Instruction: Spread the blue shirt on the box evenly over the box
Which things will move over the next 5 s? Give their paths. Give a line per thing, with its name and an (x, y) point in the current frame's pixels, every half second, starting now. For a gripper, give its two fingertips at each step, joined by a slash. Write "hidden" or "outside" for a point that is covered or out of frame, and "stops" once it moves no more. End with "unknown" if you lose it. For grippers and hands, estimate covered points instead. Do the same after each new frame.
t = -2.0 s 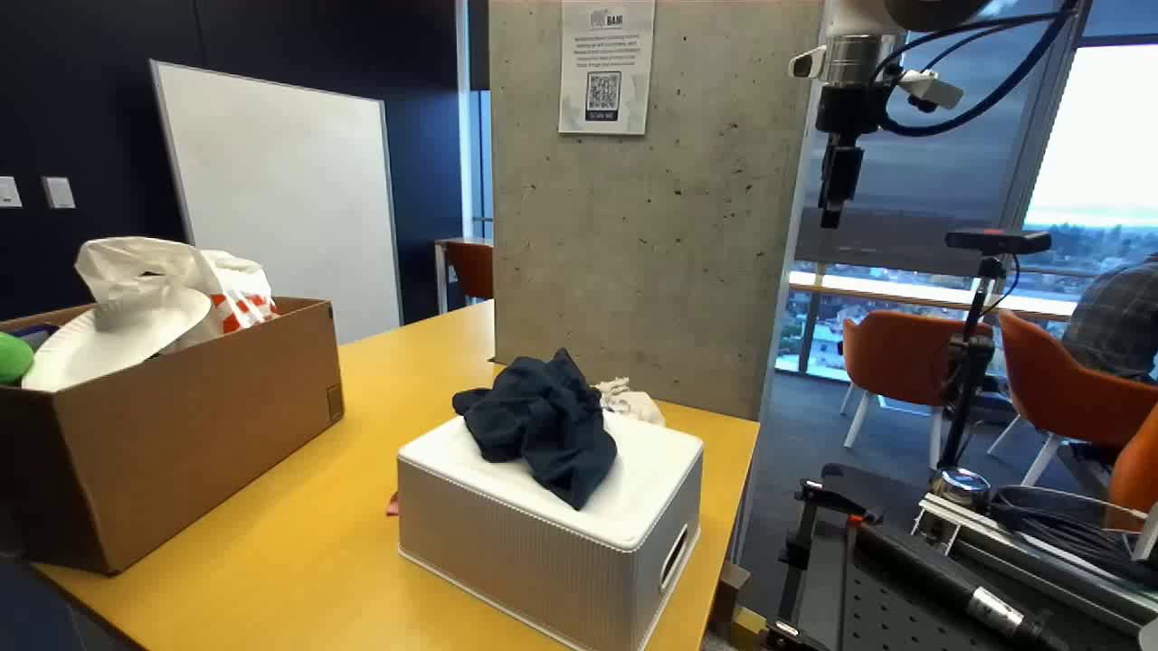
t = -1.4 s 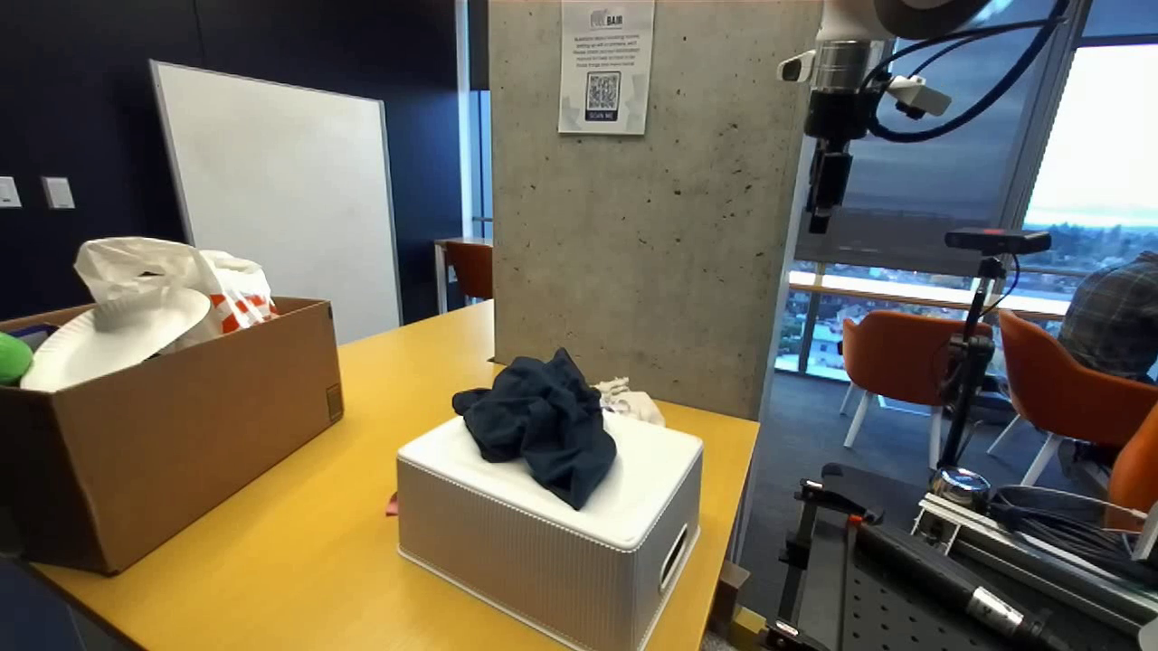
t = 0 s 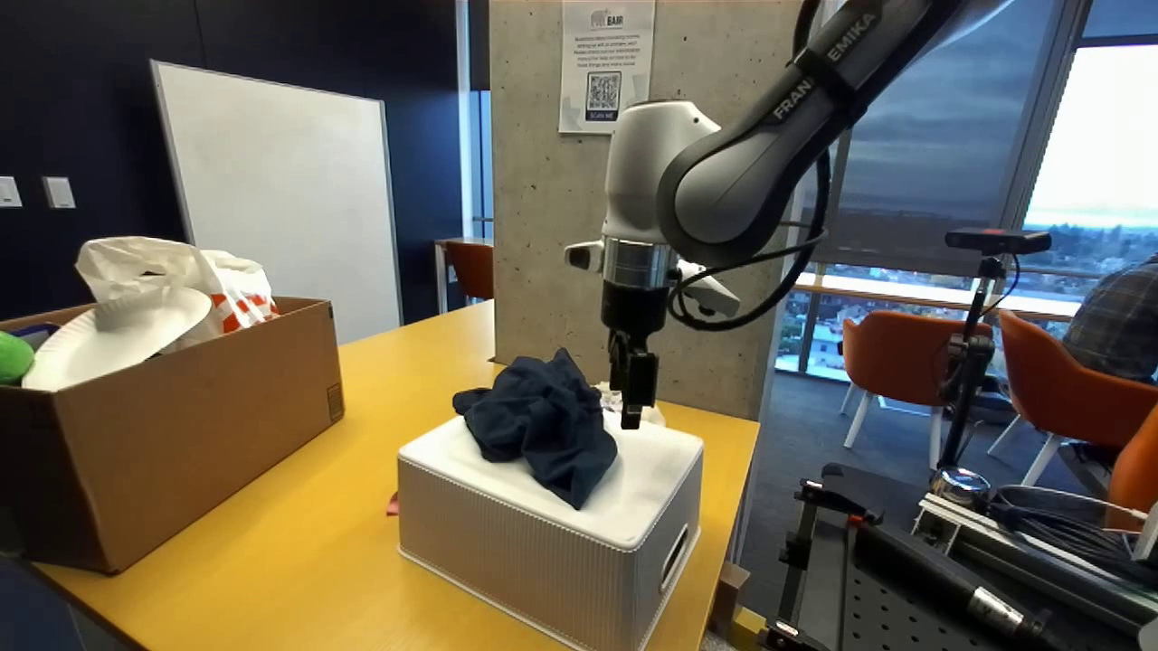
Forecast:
dark blue shirt: (541, 423) (541, 423) (541, 425) (538, 425) (536, 425) (508, 404) (481, 383) (468, 364) (520, 345) (583, 330) (674, 315)
gripper: (617, 390)/(629, 426) (588, 427)/(607, 462) (593, 459)/(610, 484) (596, 473)/(599, 477) (579, 459)/(580, 460) (515, 378)/(516, 379) (444, 294)/(445, 295) (435, 228)/(436, 229) (557, 197)/(557, 198) (649, 173)/(649, 174) (737, 160)/(737, 161)

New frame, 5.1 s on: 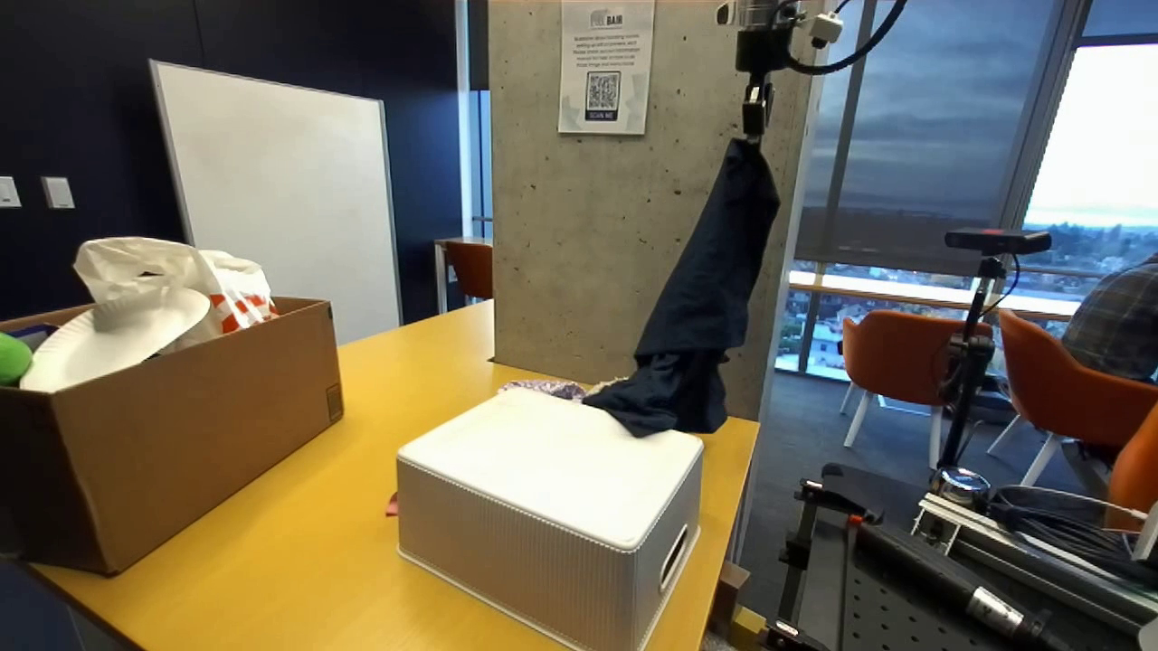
dark blue shirt: (698, 311) (686, 325) (629, 319) (548, 369) (516, 488) stops
gripper: (751, 158)/(751, 158) (720, 167)/(720, 167) (610, 157)/(610, 157) (503, 167)/(504, 170) (498, 190)/(501, 206) (560, 197)/(571, 209) (601, 203)/(617, 214) (601, 186)/(617, 205) (640, 178)/(657, 222) (691, 328)/(709, 384) (717, 371)/(736, 426)

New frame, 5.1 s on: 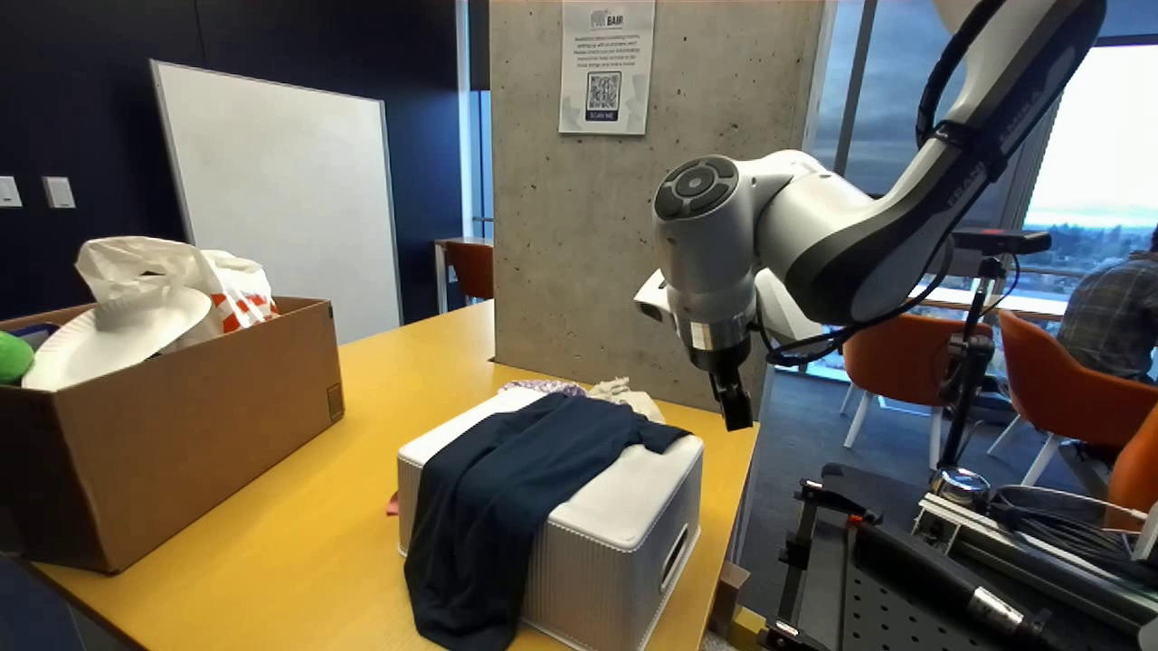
dark blue shirt: (514, 490) (514, 490) (514, 490) (514, 490) (514, 490) (516, 489) (521, 488) (529, 488) (537, 492) (546, 500) (554, 507)
gripper: (714, 369)/(731, 422) (687, 367)/(702, 415) (673, 398)/(691, 445) (667, 403)/(686, 449) (665, 400)/(682, 440) (672, 420)/(678, 434) (678, 424)/(679, 427) (682, 410)/(683, 413) (670, 433)/(672, 437) (642, 474)/(644, 479) (618, 510)/(621, 515)

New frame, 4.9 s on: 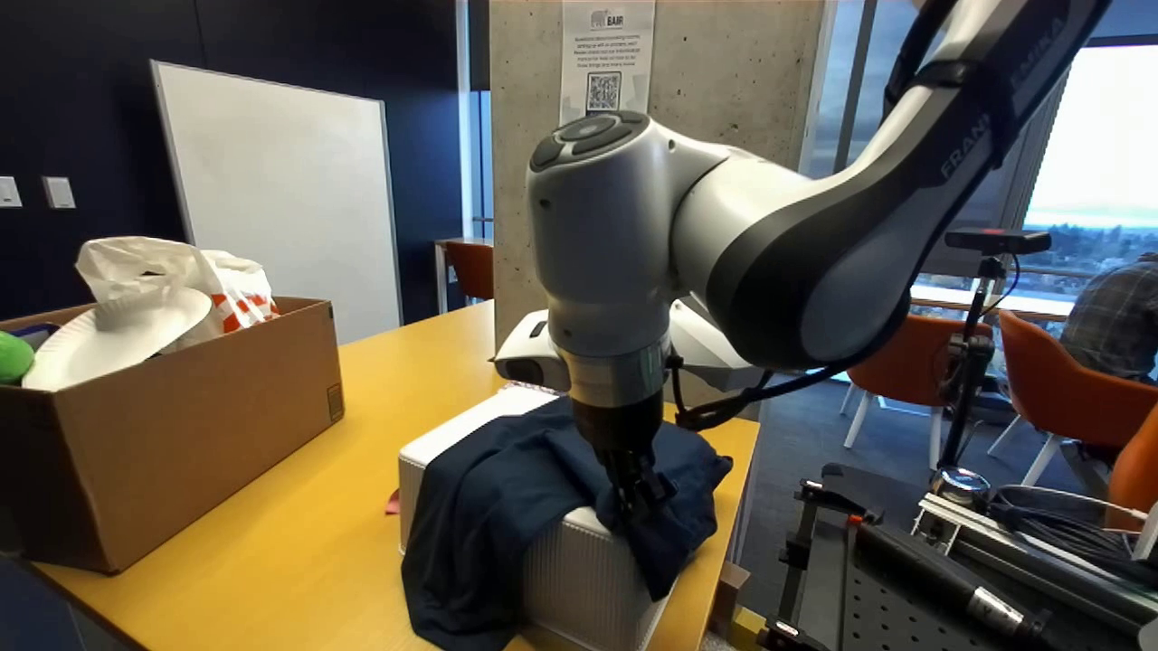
gripper: (626, 500)/(629, 505) (607, 497)/(625, 524) (615, 397)/(654, 440) (585, 296)/(627, 320) (523, 315)/(568, 328) (505, 371)/(553, 375) (494, 414)/(542, 418) (491, 425)/(539, 428) (494, 434)/(522, 436) (510, 429)/(511, 430) (529, 419)/(530, 419)

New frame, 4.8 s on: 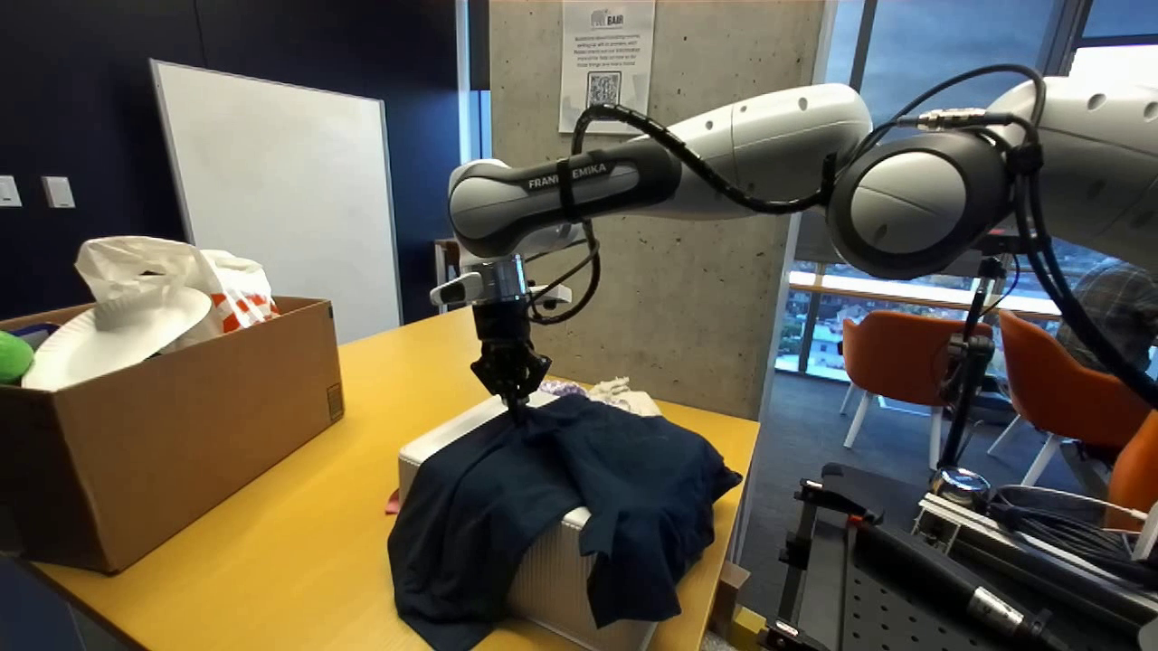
dark blue shirt: (559, 506) (555, 501) (557, 492) (565, 470) (572, 461) stops
gripper: (520, 423)/(522, 423) (536, 419)/(537, 419) (535, 408)/(536, 408) (532, 374)/(533, 374) (530, 363)/(531, 364) (525, 362)/(535, 367) (514, 332)/(542, 350) (501, 340)/(532, 363) (491, 376)/(520, 407) (490, 365)/(518, 396) (456, 242)/(485, 277)

